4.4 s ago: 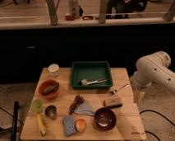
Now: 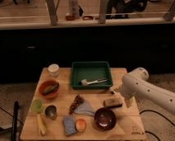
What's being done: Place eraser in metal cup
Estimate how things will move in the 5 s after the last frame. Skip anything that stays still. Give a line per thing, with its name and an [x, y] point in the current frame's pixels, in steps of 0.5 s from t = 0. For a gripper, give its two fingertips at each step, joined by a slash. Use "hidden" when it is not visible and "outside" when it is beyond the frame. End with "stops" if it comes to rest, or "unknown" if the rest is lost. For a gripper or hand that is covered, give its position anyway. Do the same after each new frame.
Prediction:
whiteboard eraser: [113, 103] [113, 103] [113, 103] [113, 103] [113, 103] [113, 103] [113, 103] [113, 103] [112, 103] [113, 101] [113, 98]
robot's right gripper: [128, 107]/[115, 92] [129, 106]/[115, 92] [129, 105]/[116, 91] [129, 104]/[115, 91] [129, 104]/[115, 92] [129, 107]/[115, 93] [125, 111]/[113, 97] [122, 112]/[112, 101] [117, 107]/[115, 105] [118, 104]/[117, 103] [120, 98]/[119, 98]

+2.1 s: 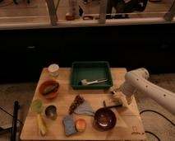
whiteboard eraser: [113, 103] [113, 103] [113, 103] [113, 103] [112, 103] [113, 100] [113, 97] [114, 95] [108, 96] [102, 97] [96, 98]
robot's right gripper: [129, 104]/[115, 92] [128, 107]/[115, 94] [125, 111]/[112, 97] [121, 111]/[113, 102] [117, 107]/[115, 105] [119, 102]/[118, 102] [121, 98]/[120, 97] [117, 96]/[117, 95] [113, 93]/[112, 93] [107, 92]/[106, 91] [100, 92]/[99, 91]

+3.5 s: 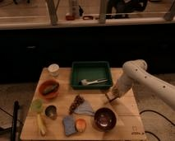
whiteboard eraser: [114, 95] [108, 96] [102, 97] [96, 98] [91, 99] [85, 100] [79, 101] [73, 103] [67, 104] [62, 105] [56, 106]
robot's right gripper: [117, 96]/[117, 95] [113, 93]/[112, 93] [107, 92]/[106, 91] [100, 92]/[99, 91] [94, 92]/[93, 91] [88, 92]/[87, 91] [81, 93]/[80, 93] [73, 95]/[72, 95] [68, 97]/[66, 97] [64, 99]/[62, 99] [58, 102]/[57, 102]

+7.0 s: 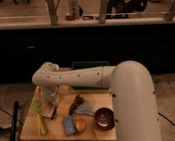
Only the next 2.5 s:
robot's right gripper: [55, 109]/[49, 108] [61, 109]/[43, 108] [62, 109]/[42, 108] [63, 109]/[43, 107] [64, 108]/[43, 105] [63, 107]/[43, 105]

